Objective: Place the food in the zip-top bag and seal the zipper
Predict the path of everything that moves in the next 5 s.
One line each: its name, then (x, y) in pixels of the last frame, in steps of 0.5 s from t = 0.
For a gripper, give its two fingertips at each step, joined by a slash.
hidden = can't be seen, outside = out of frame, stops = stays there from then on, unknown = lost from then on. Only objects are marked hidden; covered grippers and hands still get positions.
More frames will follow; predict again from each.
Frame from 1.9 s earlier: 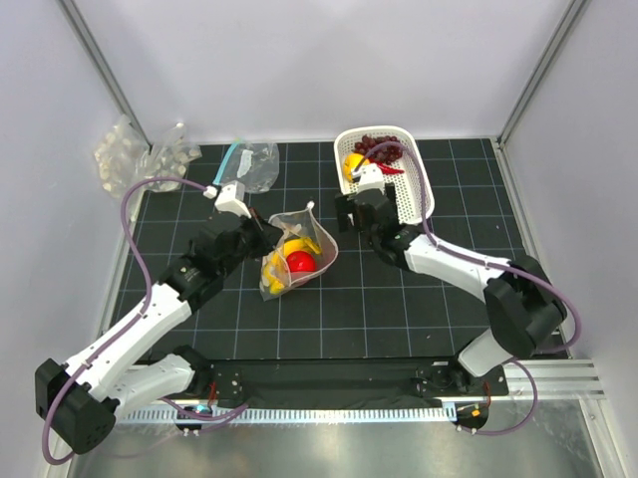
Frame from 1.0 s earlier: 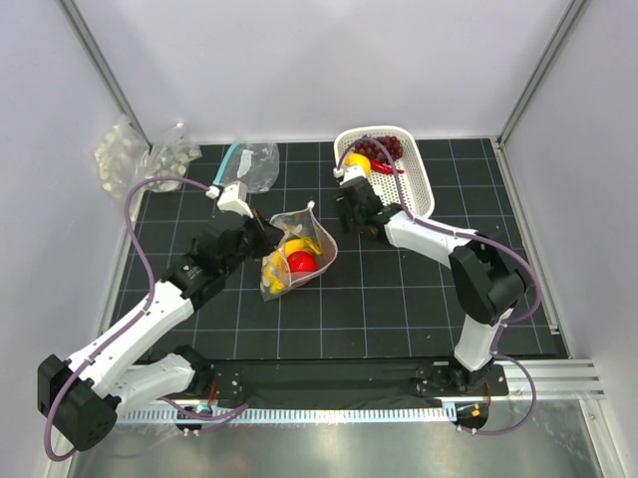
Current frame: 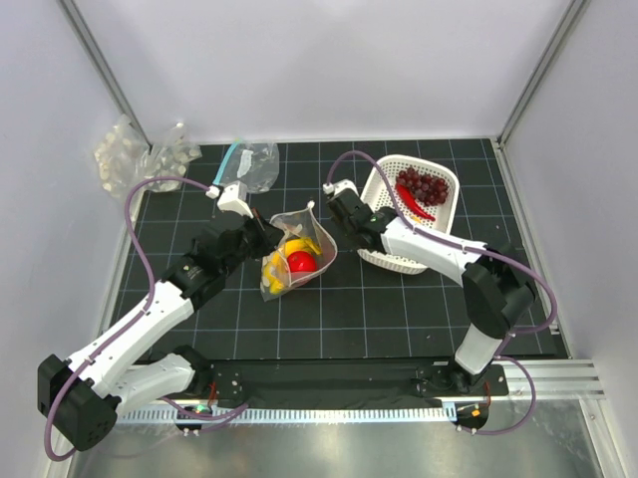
white perforated basket: (408, 214) (396, 220) stops
round yellow fruit: (410, 227) hidden (400, 248) (400, 248) (399, 248) (394, 247) (386, 236) (358, 235) (330, 256) (318, 267) (312, 272)
bunch of dark red grapes: (423, 186) (406, 190) stops
red chili pepper: (413, 204) (398, 211) hidden hidden hidden hidden (398, 211) stops
robot's left gripper: (282, 231)/(282, 231) (282, 231)/(282, 231) (283, 231)/(283, 231) (285, 233)/(285, 233) (285, 233)/(285, 233) (285, 233)/(285, 233) (287, 234)/(287, 234) (295, 239)/(295, 239) (299, 240)/(299, 240) (300, 240)/(300, 240) (291, 233)/(291, 233)
robot's right gripper: (352, 241)/(356, 239) (338, 263)/(356, 250) (353, 234)/(386, 222) (378, 229)/(412, 230) (384, 234)/(415, 239) (383, 241)/(411, 246) (379, 227)/(407, 232) (350, 233)/(373, 227) (319, 266)/(338, 245) (305, 268)/(332, 248) (325, 244)/(358, 228)

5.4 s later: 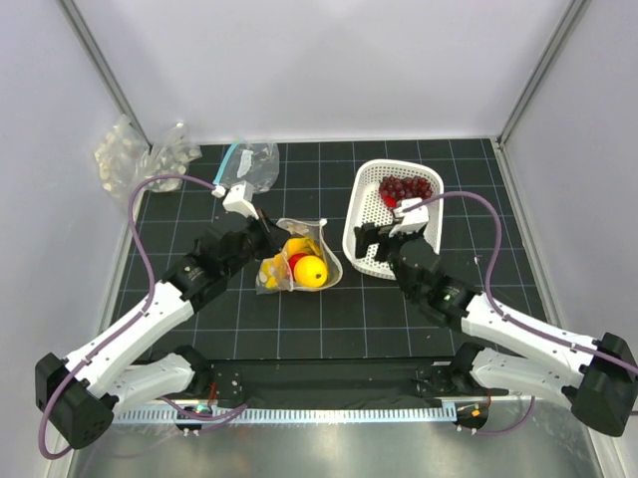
bunch of dark red grapes: (406, 189) (406, 189) (406, 189) (406, 190) (407, 193) (400, 191) (387, 214) (345, 237) (327, 246) (314, 252) (303, 259)
red chili pepper: (398, 211) (398, 211) (397, 211) (397, 212) (395, 215) (386, 223) (386, 223) hidden hidden hidden (386, 223)
robot's left gripper: (289, 232)/(289, 232) (289, 232)/(289, 232) (288, 232)/(288, 232) (289, 232)/(289, 232) (289, 232)/(289, 232) (289, 232)/(289, 232) (289, 233)/(289, 233) (294, 236)/(294, 236) (299, 240)/(299, 240) (298, 239)/(298, 239) (292, 235)/(292, 235)
robot's right gripper: (357, 227)/(392, 221) (376, 193)/(399, 194) (389, 170)/(406, 174) (388, 176)/(397, 178) (398, 177)/(398, 177) (411, 162)/(411, 162) (403, 176)/(403, 176) (353, 202)/(353, 202) (322, 221)/(322, 221) (311, 222)/(311, 222) (300, 233)/(300, 233)

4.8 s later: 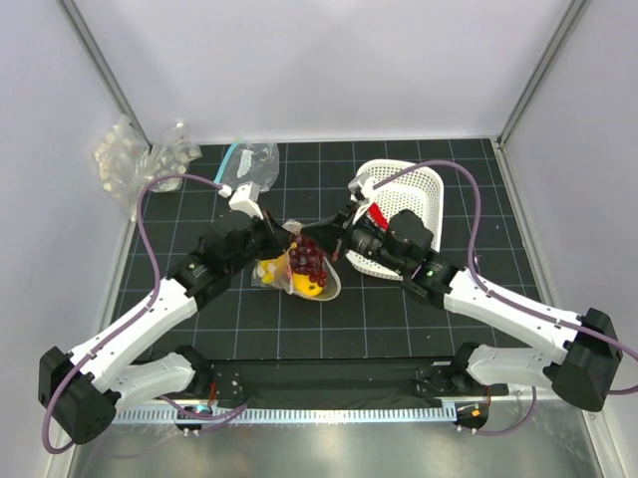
bunch of dark red grapes: (307, 259) (294, 259) (288, 264) stops
robot's left gripper: (294, 235)/(294, 235) (280, 232)/(280, 232) (280, 233)/(280, 232) (281, 234)/(281, 234) (281, 234)/(281, 234) (283, 236)/(283, 236) stops
robot's right gripper: (303, 229)/(303, 229) (296, 241)/(296, 241) (286, 254)/(286, 254) (281, 255)/(295, 242) (303, 232)/(318, 220) (354, 201)/(375, 198) (375, 205)/(401, 208) (372, 204)/(400, 208) (377, 203)/(408, 208) (370, 212)/(400, 213) (380, 215)/(387, 215)

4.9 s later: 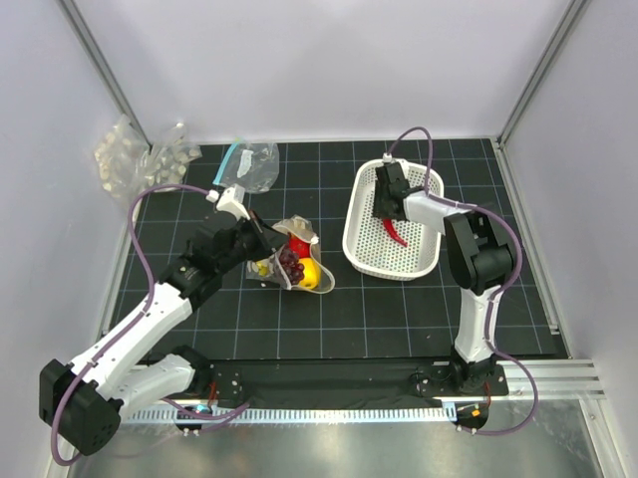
red chili pepper: (390, 225) (384, 223) (361, 220) (339, 240) (317, 260) (305, 272) (314, 273) (327, 280) (328, 282) (327, 284) (332, 293)
robot's right gripper: (379, 214)/(392, 214) (376, 208)/(384, 209) (349, 213)/(356, 210) (301, 259)/(302, 250) (293, 266)/(293, 258) (296, 274)/(298, 264) (304, 262)/(308, 247) (307, 256)/(311, 246) (306, 253)/(306, 252) stops

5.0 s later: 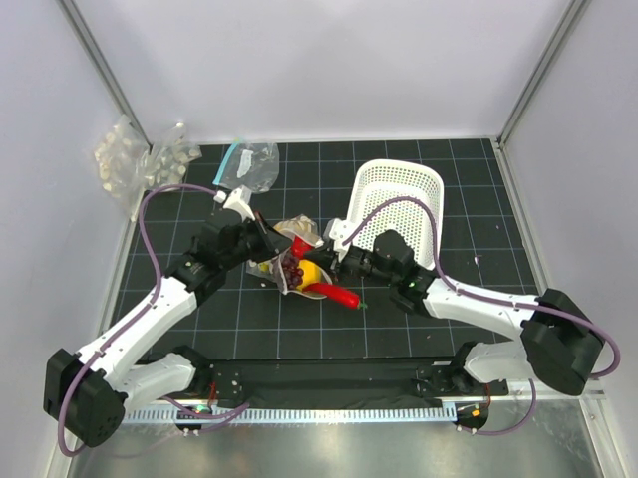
red chili pepper: (333, 294) (344, 306) (360, 296) (362, 294) (360, 296) (357, 299) (353, 301) (326, 301) (298, 286) (302, 258) (303, 258)
robot's right gripper: (304, 254)/(304, 254) (298, 266)/(309, 242) (314, 252)/(336, 227) (349, 291)/(376, 276) (353, 303)/(379, 288) (352, 311)/(368, 301) (351, 311)/(360, 306) (326, 314)/(333, 308) (297, 295)/(303, 290) (300, 254)/(308, 252) (298, 263)/(319, 254)

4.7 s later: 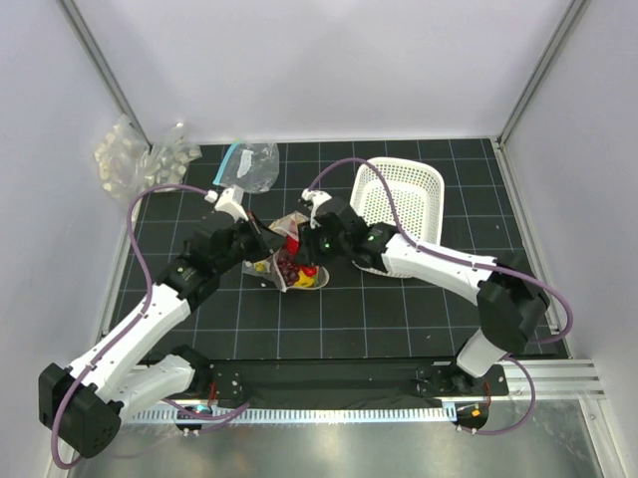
white perforated basket: (394, 216) (394, 216) (394, 216) (394, 216) (394, 216) (394, 217) (408, 214) (416, 213) stops
round yellow fruit: (303, 273) (303, 274) (303, 275) (305, 275) (313, 257) (314, 252) (324, 250) (324, 252) stops
bunch of dark red grapes: (288, 268) (290, 268) (289, 267) (290, 265) (295, 261) (299, 262) (303, 267) (300, 277) (302, 282) (306, 284) (300, 282)
red chili pepper: (302, 256) (304, 260) (305, 263) (304, 264) (301, 248) (304, 242) (310, 247) (305, 257) (304, 261) (304, 262) (298, 260)
clear dotted zip-top bag: (286, 254) (287, 255) (287, 256) (287, 257) (299, 248) (301, 250) (310, 250) (312, 252) (312, 256) stops
yellow banana: (275, 252) (275, 253) (275, 253) (275, 253) (304, 260) (299, 273) (319, 269) (332, 264) stops
round red fruit: (294, 246) (295, 247) (295, 247) (294, 249) hidden hidden hidden (321, 240) hidden hidden hidden
robot's left gripper: (285, 238)/(285, 238) (285, 238)/(285, 238) (283, 237)/(283, 237) (282, 237)/(282, 236) (284, 237)/(284, 237) (286, 227)/(286, 227) (294, 245)/(295, 245) (292, 240)/(307, 239) (301, 240)/(303, 240) (297, 237)/(297, 237) (292, 235)/(292, 235)
robot's right gripper: (298, 260)/(306, 256) (303, 262)/(325, 252) (321, 262)/(332, 256) (321, 281)/(333, 274) (326, 268)/(326, 268) (314, 231)/(314, 231) (335, 232)/(335, 232) (321, 244)/(321, 244) (318, 246)/(318, 246) (314, 255)/(324, 248) (314, 255)/(328, 243)

